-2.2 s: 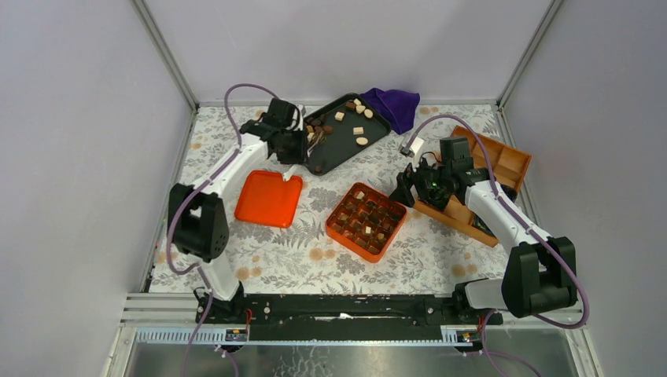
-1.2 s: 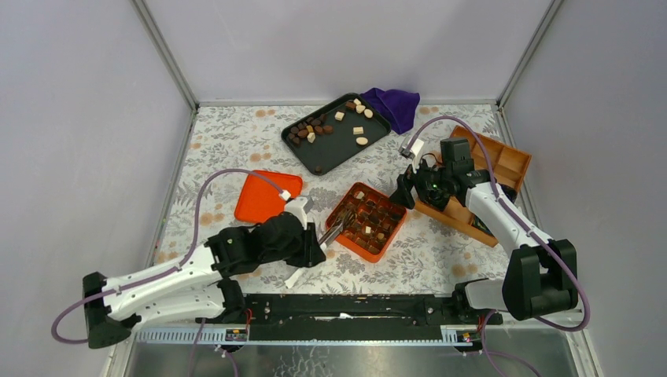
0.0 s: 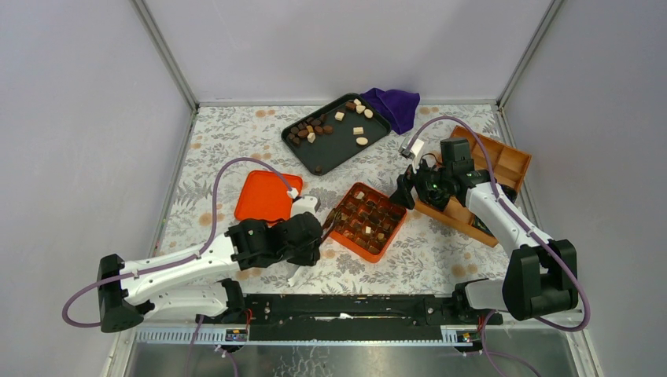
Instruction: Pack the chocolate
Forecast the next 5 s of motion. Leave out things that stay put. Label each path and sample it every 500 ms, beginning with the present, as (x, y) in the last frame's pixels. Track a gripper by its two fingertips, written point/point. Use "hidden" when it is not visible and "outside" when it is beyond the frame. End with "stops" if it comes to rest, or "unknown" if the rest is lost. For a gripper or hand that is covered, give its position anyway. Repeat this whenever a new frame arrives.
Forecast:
metal tongs with white handle: (315, 247) (315, 247) (314, 242) (308, 217) (302, 192) (296, 157) (297, 152) (297, 150) (300, 151) (300, 152) (297, 163)
robot's left gripper: (311, 254)/(318, 255) (310, 254)/(317, 256) (310, 253)/(319, 255) (311, 248)/(320, 250) (299, 200)/(308, 201) (288, 161)/(297, 161) (289, 155)/(297, 155) (287, 155)/(296, 156) (292, 155)/(299, 155) (294, 153)/(300, 153) (293, 167)/(300, 167)
robot's right gripper: (389, 199)/(400, 181) (389, 199)/(400, 181) (389, 199)/(400, 181) (389, 199)/(400, 181) (389, 199)/(400, 181) (389, 199)/(400, 181) (388, 196)/(403, 177) (390, 182)/(411, 168) (389, 183)/(410, 169) (388, 188)/(407, 172) (385, 204)/(394, 188)

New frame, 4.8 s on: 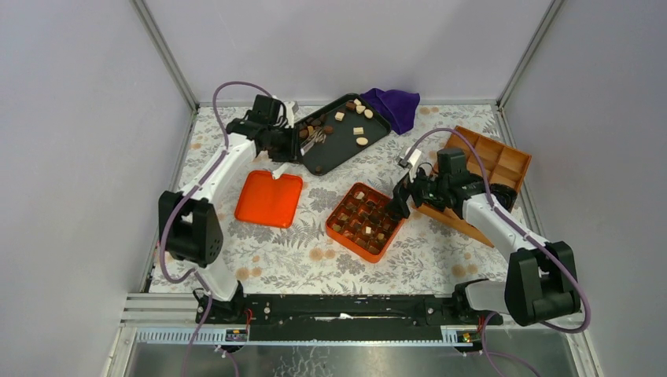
metal tongs with white handle: (299, 155) (294, 179) (297, 199) (307, 226) (310, 237) (315, 242) stops
orange chocolate box: (366, 221) (366, 221) (366, 221) (372, 213) (377, 203) (375, 201) stops
brown chocolate piece: (341, 217) (341, 217) (341, 217) (347, 206) (352, 197) stops
white chocolate piece: (320, 137) (321, 152) (328, 168) (344, 195) (346, 206) (350, 209) (353, 213) (353, 207) (354, 208) (349, 214) (351, 215)
robot's left gripper: (294, 159)/(300, 159) (292, 185)/(298, 185) (297, 208)/(302, 208) (307, 237)/(313, 238) (308, 247)/(313, 248) (315, 256)/(321, 259) (317, 253)/(323, 256) (317, 246)/(324, 249) (317, 247)/(323, 251) stops
robot's right gripper: (384, 206)/(397, 184) (385, 207)/(393, 195) (387, 203)/(389, 200) (394, 190)/(394, 190) (401, 183)/(401, 183) stops

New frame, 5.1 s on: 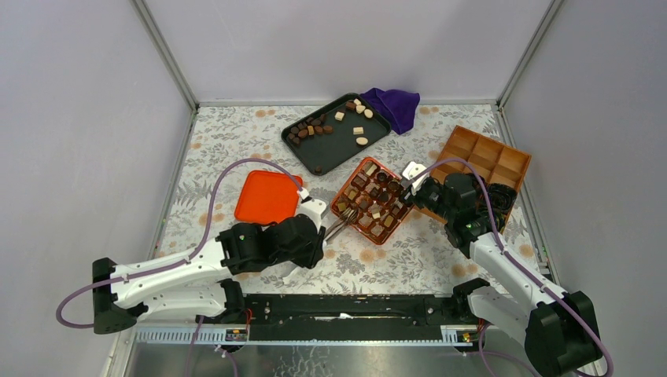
metal tongs with white handle: (318, 244) (319, 244) (320, 219) (301, 182) (298, 158) (301, 148) (305, 143) (306, 142) (307, 144) (306, 149) (301, 159)
orange chocolate box: (372, 200) (372, 200) (372, 208) (365, 217) (365, 222) stops
brown chocolate piece: (347, 196) (347, 196) (348, 204) (342, 213) (341, 217) stops
white chocolate piece: (351, 215) (352, 216) (352, 222) (347, 230) stops
robot's left gripper: (315, 251)/(322, 254) (315, 250)/(323, 255) (317, 225)/(325, 228) (297, 187)/(304, 188) (289, 163)/(297, 163) (295, 146)/(303, 145) (297, 148)/(305, 147) (298, 147)/(306, 146) (298, 154)/(306, 153) (299, 150)/(306, 149) (297, 161)/(304, 161)
robot's right gripper: (401, 180)/(401, 180) (401, 180)/(401, 180) (399, 187)/(399, 187) (390, 194)/(390, 194) (385, 202)/(389, 198) (385, 189)/(399, 172) stops

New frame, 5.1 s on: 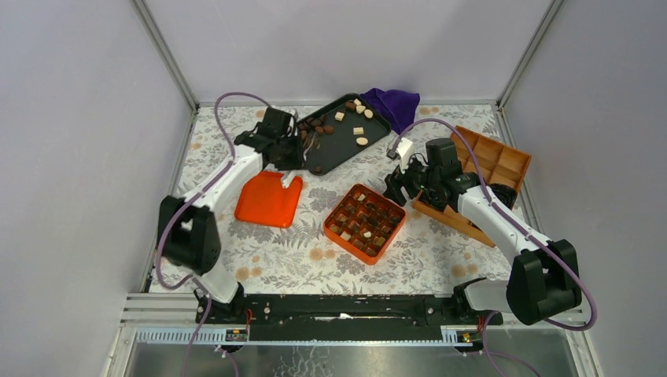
metal tongs with white handle: (300, 160) (303, 203) (316, 235) (325, 261) (324, 259) (327, 255) (322, 218) (310, 174) (302, 150) (302, 146) (304, 144)
caramel chocolate piece: (314, 137) (331, 172) (348, 205) (359, 234) (358, 231) (360, 226) stops
robot's left gripper: (297, 166)/(303, 165) (303, 211)/(309, 211) (316, 269)/(321, 270) (323, 270)/(329, 272) (322, 268)/(329, 270) (323, 264)/(331, 266) (326, 234)/(333, 236) (302, 171)/(310, 170) (295, 153)/(304, 152) (287, 154)/(296, 155) (288, 153)/(297, 155)

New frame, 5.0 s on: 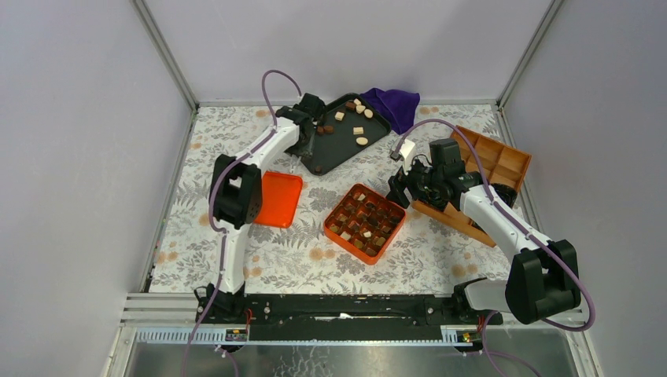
metal tongs with white handle: (304, 144) (305, 146) (306, 151) (307, 175) (329, 233) (339, 263) (342, 267) (343, 268) (341, 260) (323, 229) (310, 212)
round brown chocolate piece: hidden hidden hidden (326, 149) (361, 200) (373, 232) (373, 238) stops
robot's left gripper: (288, 153)/(297, 155) (291, 154)/(297, 155) (295, 160)/(301, 160) (300, 181)/(307, 180) (326, 243)/(331, 244) (336, 277)/(343, 279) (338, 274)/(344, 276) (336, 274)/(345, 278) (336, 269)/(344, 273) (320, 237)/(328, 239) (302, 216)/(310, 217)

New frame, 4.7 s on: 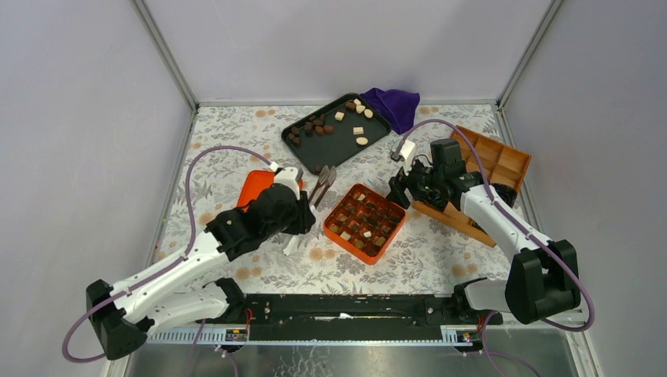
orange chocolate box: (365, 224) (365, 224) (365, 224) (365, 224) (365, 224) (365, 224) (367, 225) (376, 213) (384, 196) (382, 197) (372, 212)
brown chocolate piece: (341, 219) (341, 219) (341, 219) (341, 219) (341, 219) (341, 219) (344, 221) (352, 208) (360, 190) (358, 191) (348, 203)
white chocolate piece: (345, 235) (345, 235) (345, 235) (345, 235) (345, 235) (345, 235) (350, 238) (358, 228) (364, 210) (362, 209) (351, 220)
caramel chocolate piece: (359, 226) (359, 226) (359, 226) (359, 226) (359, 226) (359, 226) (361, 228) (369, 216) (376, 198) (375, 199) (364, 213)
round brown chocolate piece: (377, 241) (377, 241) (377, 241) (377, 241) (377, 241) (377, 241) (382, 241) (390, 231) (397, 216) (395, 217) (387, 227)
robot's left gripper: (307, 218)/(315, 219) (302, 217)/(311, 218) (299, 227)/(314, 230) (297, 211)/(317, 214) (282, 162)/(311, 171) (259, 172)/(288, 180) stops
robot's right gripper: (387, 197)/(398, 179) (387, 197)/(398, 179) (387, 197)/(398, 179) (386, 202)/(397, 181) (374, 210)/(380, 187) (374, 195)/(381, 183) (373, 199)/(375, 197) (384, 188)/(384, 188) (401, 166)/(401, 166) (401, 165)/(401, 165) (388, 182)/(388, 182)

